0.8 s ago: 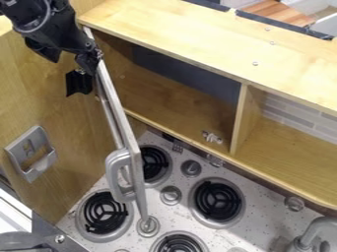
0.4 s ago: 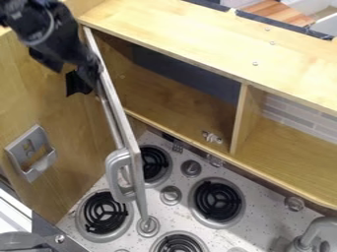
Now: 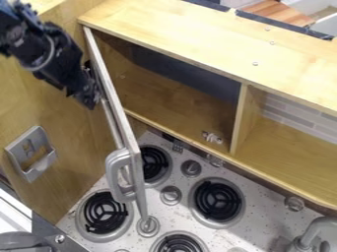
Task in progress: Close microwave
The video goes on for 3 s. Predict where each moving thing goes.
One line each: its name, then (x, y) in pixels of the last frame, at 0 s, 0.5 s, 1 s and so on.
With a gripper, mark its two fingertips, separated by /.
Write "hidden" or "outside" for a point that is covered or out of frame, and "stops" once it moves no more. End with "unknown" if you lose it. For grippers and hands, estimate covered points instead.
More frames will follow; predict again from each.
gray microwave door: (117, 123) (117, 123) (117, 123) (132, 118) (149, 108) (160, 97) (163, 92)
black robot gripper: (61, 89)/(91, 109) (63, 108)/(92, 131) (76, 124)/(103, 147) (102, 113)/(131, 134) (130, 100)/(160, 118) (148, 87)/(183, 98) (157, 86)/(191, 94)

